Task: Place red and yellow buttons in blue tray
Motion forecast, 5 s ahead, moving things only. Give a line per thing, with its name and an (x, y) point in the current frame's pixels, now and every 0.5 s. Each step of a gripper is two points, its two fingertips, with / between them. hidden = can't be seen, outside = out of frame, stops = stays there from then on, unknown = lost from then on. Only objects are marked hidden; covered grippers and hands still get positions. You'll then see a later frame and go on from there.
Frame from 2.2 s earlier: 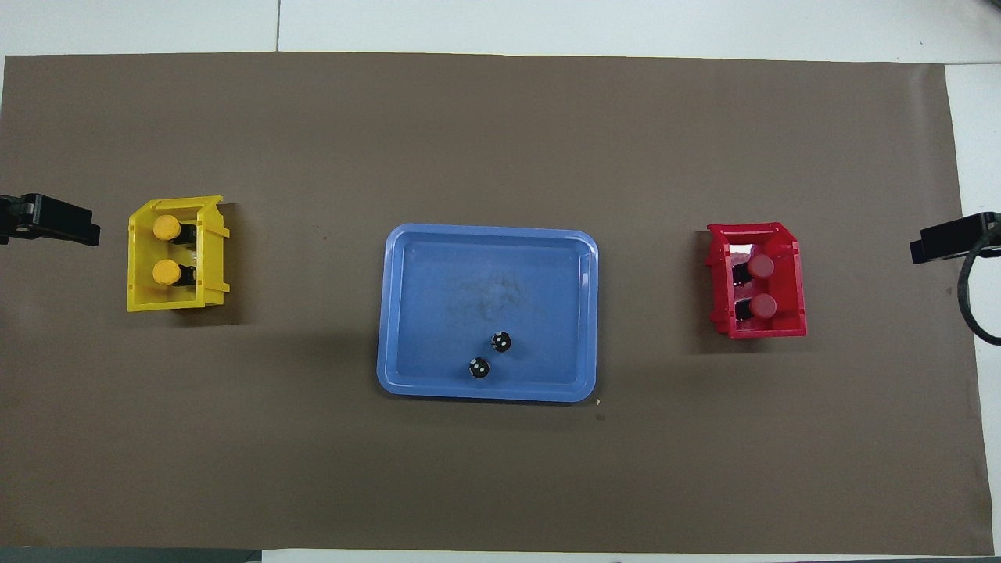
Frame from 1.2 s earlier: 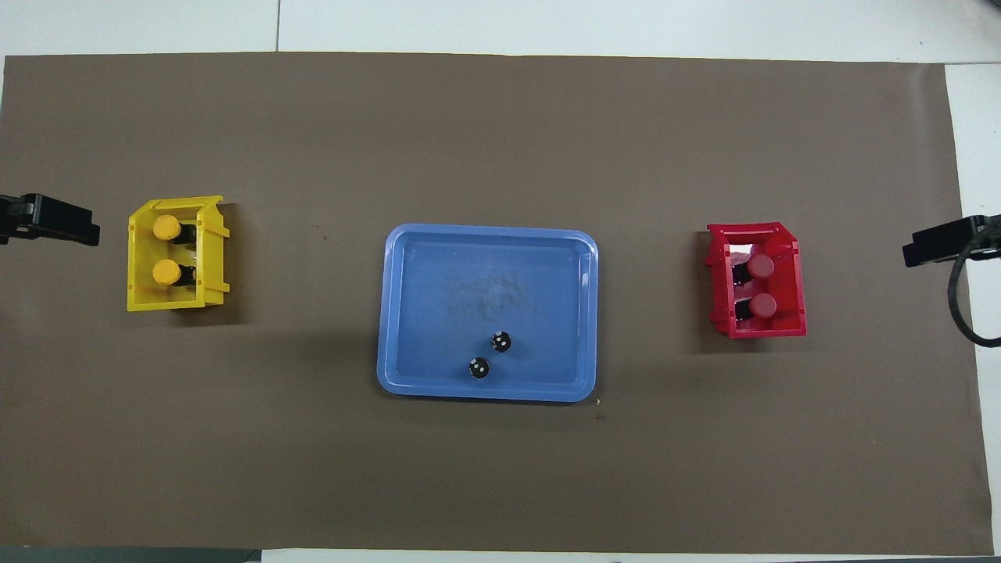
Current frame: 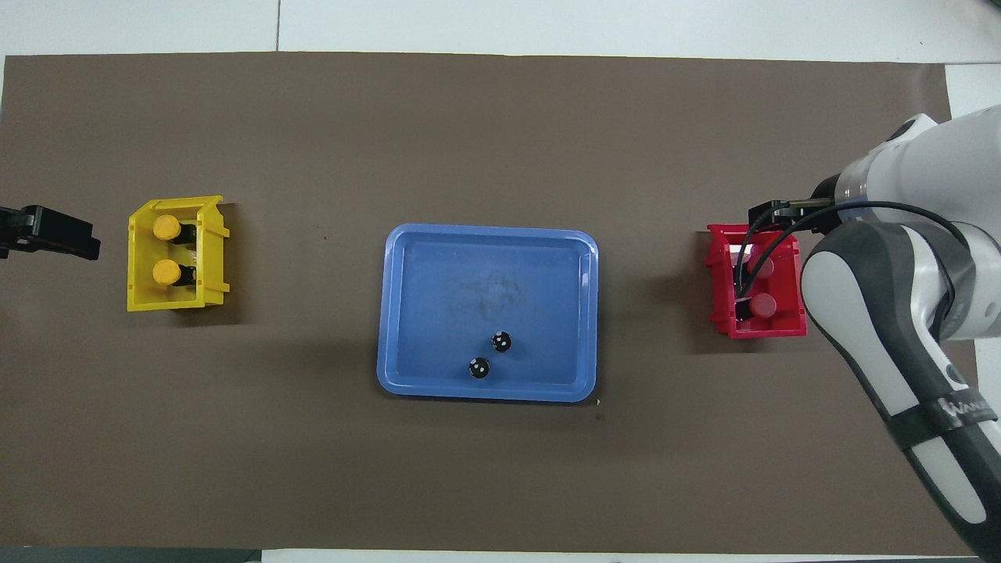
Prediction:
red button: (755, 267) (755, 267) (755, 267) (755, 267) hidden hidden hidden hidden (499, 280) stops
yellow button: (174, 230) (174, 230) (174, 230) (174, 230) (174, 230) (174, 230) (174, 230) (174, 230) (174, 230) (222, 215) (333, 229)
robot's left gripper: (86, 249)/outside (78, 255)/outside (78, 255)/outside (78, 255)/outside (74, 228)/outside (151, 223)/(106, 225) (175, 221)/(136, 223) (180, 222)/(141, 224) (175, 222)/(149, 222) (124, 182)/(92, 184) (377, 224)/(350, 231)
robot's right gripper: (809, 225)/(754, 226) (782, 249)/(739, 249) (780, 260)/(740, 260) (774, 267)/(739, 267) (785, 253)/(758, 254) (673, 220)/(644, 220) (539, 265)/(512, 262) (515, 283)/(488, 280) (578, 247)/(521, 240) (787, 270)/(725, 271) (802, 286)/(751, 287)

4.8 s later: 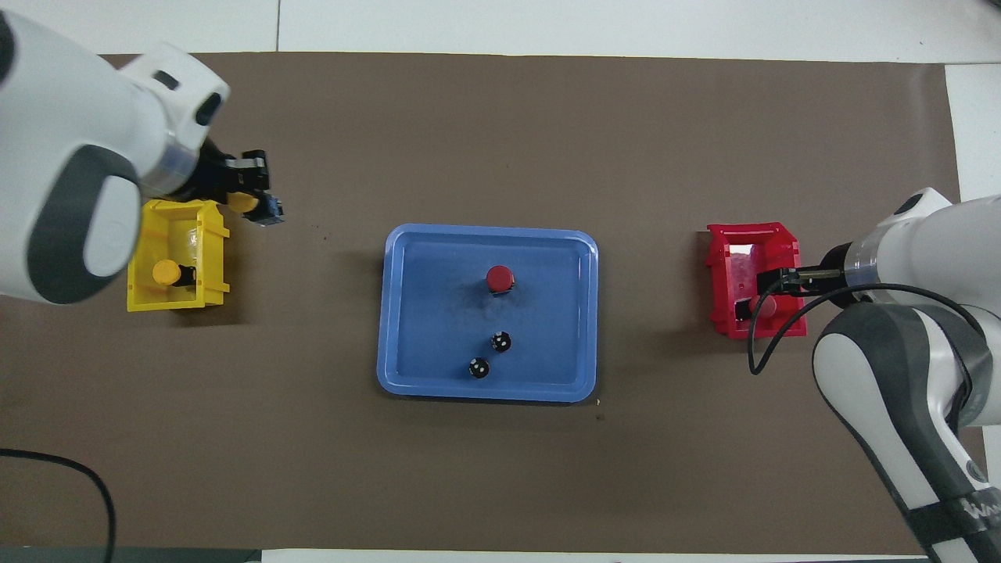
red button: (757, 306) (757, 306) (757, 306) (757, 306) (770, 291) hidden hidden hidden hidden (549, 278) (549, 278)
yellow button: (255, 205) (436, 261) hidden (454, 280) stops
yellow button: (174, 274) hidden (174, 274) hidden (174, 274) (174, 274) (174, 274) (174, 274) (173, 273) (185, 263) (285, 244)
robot's left gripper: (279, 195)/(249, 200) (441, 249)/(416, 257) (461, 268)/(434, 276) (421, 253)/(358, 263) (191, 216)/(118, 215) (131, 223)/(56, 219) (166, 248)/(118, 248) (176, 258)/(131, 259) (181, 261)/(140, 263) (167, 248)/(140, 249) (320, 234)/(292, 238)
robot's right gripper: (817, 286)/(763, 287) (789, 287)/(742, 289) (783, 296)/(740, 299) (780, 301)/(747, 304) (794, 283)/(767, 286) (703, 222)/(673, 225) (573, 257)/(547, 257) (568, 277)/(543, 277) (590, 269)/(541, 269) (758, 217)/(683, 205) (990, 236)/(897, 225)

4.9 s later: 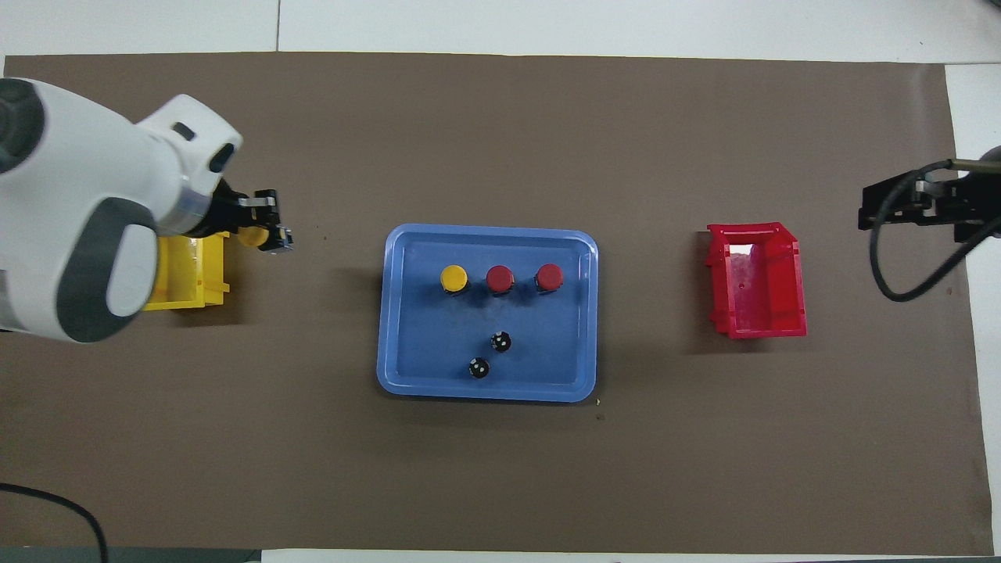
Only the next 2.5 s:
yellow button: (264, 236) (389, 287) (407, 289) stops
robot's left gripper: (282, 224)/(254, 228) (395, 272)/(369, 276) (416, 276)/(391, 279) (425, 274)/(380, 280) (343, 245)/(276, 252) (185, 224)/(112, 225)
robot's right gripper: (970, 232)/(879, 221) (984, 247)/(891, 239) (974, 256)/(882, 253) stops

